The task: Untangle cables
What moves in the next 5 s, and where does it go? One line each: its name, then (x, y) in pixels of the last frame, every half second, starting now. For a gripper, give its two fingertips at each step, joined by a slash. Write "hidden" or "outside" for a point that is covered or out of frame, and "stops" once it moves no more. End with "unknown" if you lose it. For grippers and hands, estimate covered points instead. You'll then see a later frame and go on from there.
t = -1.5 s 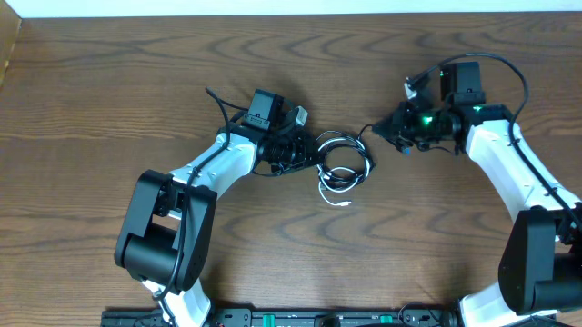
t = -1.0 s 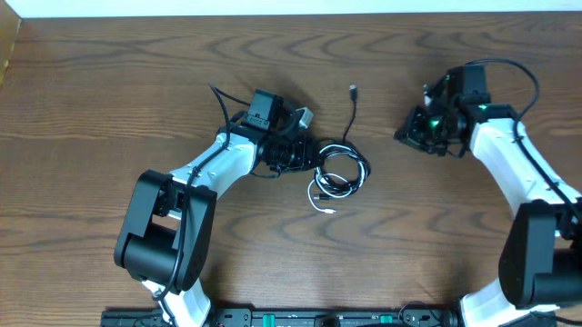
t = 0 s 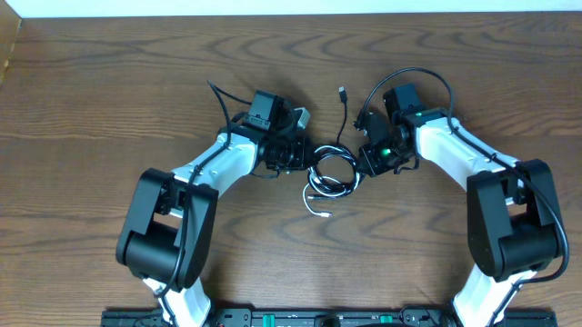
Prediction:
black cable: (336, 163) (335, 165) (334, 167) (334, 168) (334, 168) (341, 168) (364, 176) (347, 173) (337, 173) (372, 166) (354, 150)
white cable: (329, 179) (329, 180) (329, 181) (328, 183) (329, 182) (336, 180) (357, 182) (346, 179) (337, 179) (369, 169) (353, 161)
robot's left gripper: (316, 162)/(317, 162) (314, 169)/(315, 169) (313, 169)/(314, 168) (313, 169)/(314, 168) (313, 169)/(314, 168) (314, 169)/(315, 169) (319, 171)/(321, 171) (312, 169)/(314, 169) (312, 168)/(314, 168) (307, 141)/(325, 143) (315, 148)/(337, 152)
robot's right gripper: (357, 169)/(360, 167) (361, 159)/(361, 159) (379, 137)/(389, 135) (357, 172)/(365, 167) (361, 174)/(370, 169) (384, 170)/(396, 168) (427, 177)/(441, 178) (370, 163)/(388, 156) (360, 150)/(360, 150) (379, 142)/(379, 142) (358, 128)/(358, 128)

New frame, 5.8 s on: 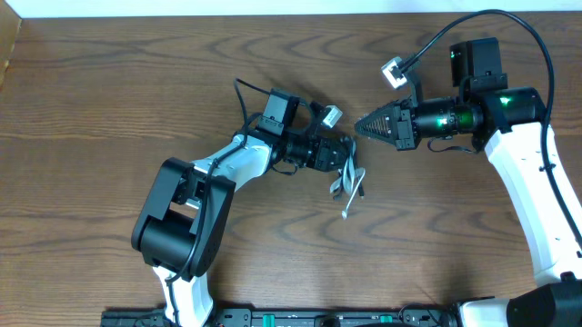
black cable: (348, 170) (343, 162) (337, 159) (330, 159) (323, 159) (332, 148) (355, 128) (366, 123) (366, 133) (366, 143) (383, 153)
white cable: (348, 178) (340, 167) (332, 164) (323, 168) (315, 172) (324, 163) (349, 144) (361, 138) (362, 146) (362, 153) (377, 161)
robot's left gripper: (350, 160)/(356, 162) (330, 147)/(331, 147) (310, 152)/(311, 152) (301, 156)/(302, 156) (288, 157)/(290, 157) (333, 134)/(334, 134) (342, 113)/(343, 113) (343, 111)/(344, 111) (305, 132)/(309, 131) (323, 127)/(342, 128) (340, 140)/(358, 144)
robot's right gripper: (356, 127)/(356, 127) (411, 126)/(415, 126) (353, 152)/(366, 139) (345, 163)/(345, 163) (412, 151)/(412, 151) (358, 137)/(369, 134) (380, 128)/(397, 127) (406, 133)/(406, 133) (415, 128)/(415, 128) (382, 135)/(382, 135) (373, 140)/(373, 140)

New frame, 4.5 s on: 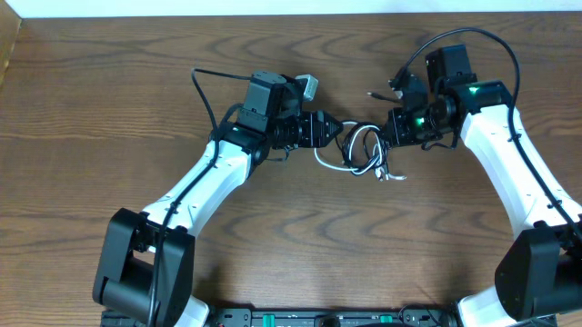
black cable: (366, 144) (384, 154) (391, 158) (390, 157) (378, 150) (360, 131) (340, 115) (317, 114) (321, 109) (335, 108) (357, 146)
white cable: (362, 153) (378, 161) (384, 164) (383, 164) (372, 158) (350, 140) (327, 124) (304, 121) (313, 113) (330, 108) (364, 145)
robot's left gripper: (323, 127)/(342, 127) (339, 139)/(358, 144) (341, 165)/(362, 169) (347, 162)/(350, 163) (346, 127)/(348, 127) (352, 107)/(354, 107) (329, 72)/(330, 72) (325, 64)/(326, 64) (330, 54)/(331, 53) (324, 38)/(325, 38) (237, 8)/(238, 8)
robot's right gripper: (381, 135)/(381, 135) (375, 141)/(375, 141) (396, 141)/(414, 144) (396, 148)/(413, 150) (371, 139)/(386, 140) (354, 142)/(381, 145) (364, 154)/(388, 158) (340, 114)/(359, 114) (327, 109)/(349, 115) (346, 121)/(369, 129) (389, 147)/(412, 157)

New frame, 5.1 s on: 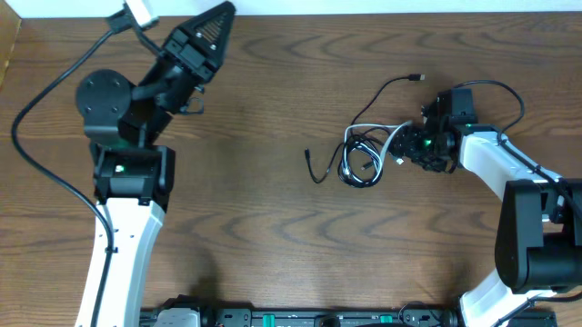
black cable: (360, 151) (360, 151) (360, 151) (360, 151) (360, 151) (359, 152) (359, 147) (359, 136) (355, 129) (367, 141) (357, 147)
white cable: (368, 150) (368, 150) (368, 150) (368, 150) (368, 151) (370, 154) (368, 152) (373, 147) (379, 145) (380, 150) (374, 152)
robot's left gripper: (228, 8)/(229, 7) (284, 82)/(285, 81) (300, 115)/(310, 110) (330, 140)/(345, 139) (339, 162)/(352, 163) (336, 162)/(338, 162) (341, 156)/(342, 157) (347, 129)/(348, 129) (341, 114)/(342, 114) (308, 111)/(309, 110) (288, 132)/(305, 126)
robot's right gripper: (390, 149)/(413, 158) (392, 159)/(416, 166) (367, 151)/(386, 155) (380, 156)/(380, 156) (382, 158)/(382, 158) (418, 119)/(418, 119) (422, 101)/(442, 107) (366, 126)/(383, 127) (371, 143)/(387, 145) (389, 151)/(404, 152) (368, 142)/(383, 144)

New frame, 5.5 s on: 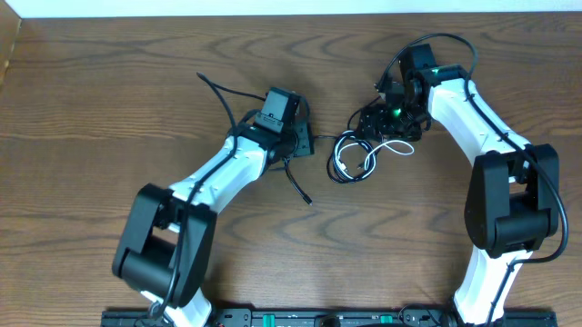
robot's left gripper: (292, 144)/(312, 141) (307, 145)/(326, 142) (312, 146)/(330, 142) (310, 148)/(329, 145) (310, 148)/(328, 145) (310, 148)/(329, 146) (302, 158)/(321, 156) (309, 136)/(327, 138) (307, 135)/(325, 136) (308, 141)/(325, 141) (316, 133)/(332, 133)
robot's right gripper: (355, 136)/(387, 138) (352, 136)/(387, 138) (350, 137)/(386, 138) (350, 137)/(386, 138) (350, 137)/(386, 138) (349, 138)/(384, 139) (349, 137)/(384, 139) (349, 137)/(384, 139) (348, 139)/(383, 141) (351, 148)/(378, 153) (406, 100)/(439, 102)

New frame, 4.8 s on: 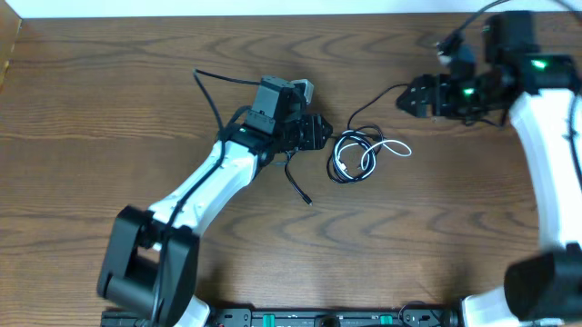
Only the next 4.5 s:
black cable: (347, 151) (347, 151) (347, 151) (353, 137) (351, 123) (348, 124) (346, 116) (345, 105) (340, 115) (336, 127)
white cable: (366, 153) (366, 153) (365, 153) (369, 138) (362, 126) (362, 132) (361, 122) (360, 108) (369, 125) (375, 144)
robot's left gripper: (313, 130)/(331, 130) (323, 142)/(335, 142) (330, 156)/(337, 156) (346, 151)/(347, 151) (339, 117)/(340, 117) (341, 119)/(341, 119) (348, 99)/(348, 99) (306, 65)/(306, 65) (293, 61)/(293, 61) (322, 86)/(322, 86)
robot's right gripper: (399, 103)/(431, 106) (402, 102)/(437, 103) (391, 106)/(428, 105) (391, 108)/(427, 107) (366, 120)/(391, 119) (365, 129)/(389, 132) (370, 127)/(386, 130) (406, 154)/(419, 159) (439, 170)/(450, 175) (401, 132)/(430, 139)

